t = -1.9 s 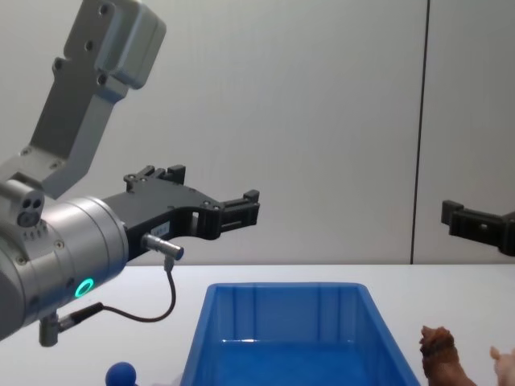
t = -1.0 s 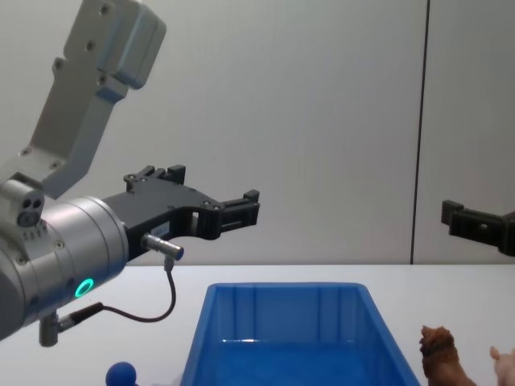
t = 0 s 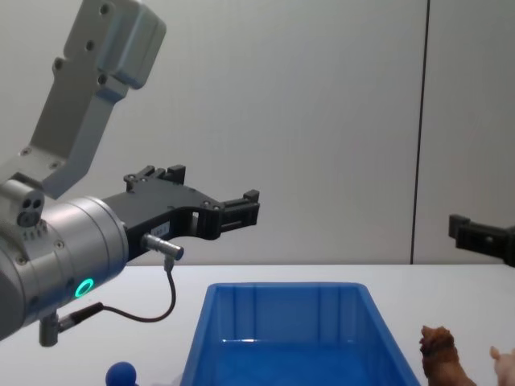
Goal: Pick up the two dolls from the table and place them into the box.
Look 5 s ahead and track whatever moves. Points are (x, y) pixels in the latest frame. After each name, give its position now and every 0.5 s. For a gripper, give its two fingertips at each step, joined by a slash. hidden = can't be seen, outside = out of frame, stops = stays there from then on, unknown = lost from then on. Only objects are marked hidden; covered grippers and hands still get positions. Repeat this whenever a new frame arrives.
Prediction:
pink toy pig: (509, 373) (509, 373) (509, 373) (509, 373) (509, 373) (506, 357) (491, 291) (429, 257) (340, 306) (243, 382) (243, 382)
right gripper: (455, 228)/(513, 210) (474, 273)/(513, 253) (489, 315)/(513, 294) (490, 358)/(513, 336) outside (503, 371)/(513, 360) (482, 308)/(503, 297) (416, 263)/(444, 254) (338, 263)/(380, 253) (307, 269)/(373, 254) (358, 267)/(429, 250)

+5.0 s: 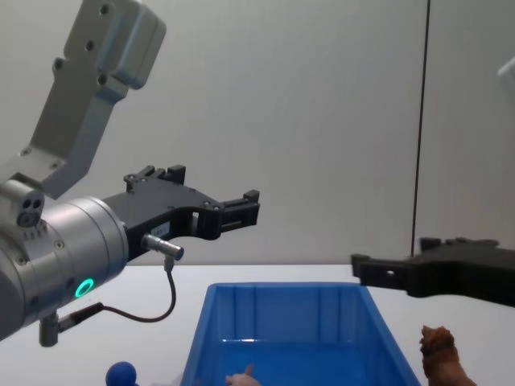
brown toy lion: (447, 366) (447, 366) (447, 366) (447, 366) (444, 362) (429, 316) (375, 270) (298, 354) (318, 365) (331, 372) (331, 372)
left gripper: (178, 177)/(253, 203) (178, 177)/(253, 203) (178, 177)/(253, 203) (178, 177)/(253, 203) (178, 177)/(253, 203) (178, 177)/(253, 203) (178, 177)/(253, 203) (178, 177)/(253, 203) (178, 177)/(253, 203) (174, 181)/(249, 208) (148, 209)/(224, 235)
right gripper: (358, 267)/(429, 250) (403, 300)/(479, 281) (422, 349)/(498, 328) (434, 379)/(498, 368) (441, 384)/(479, 378) (431, 343)/(458, 332) (384, 270)/(416, 258) (340, 257)/(394, 242) (377, 262)/(446, 246) (414, 268)/(492, 252) (437, 274)/(513, 259)

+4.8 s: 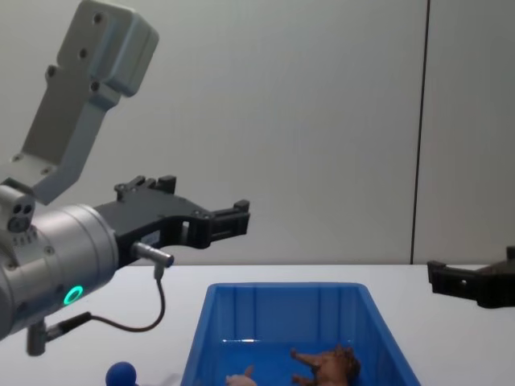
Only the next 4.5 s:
blue round doll: (121, 380) (121, 380) (121, 380) (121, 380) (121, 380) (129, 362) (142, 332) (162, 313) (212, 336) (261, 360)
left gripper: (168, 187)/(243, 214) (118, 242)/(195, 266) (68, 298)/(147, 318) (78, 326)/(148, 342) (88, 354)/(149, 367) (104, 347)/(153, 357) (124, 316)/(159, 324) (150, 285)/(178, 292) (201, 254)/(247, 266) (251, 224)/(315, 240)
right gripper: (435, 273)/(513, 258) (441, 275)/(513, 260) (448, 277)/(513, 262) stops

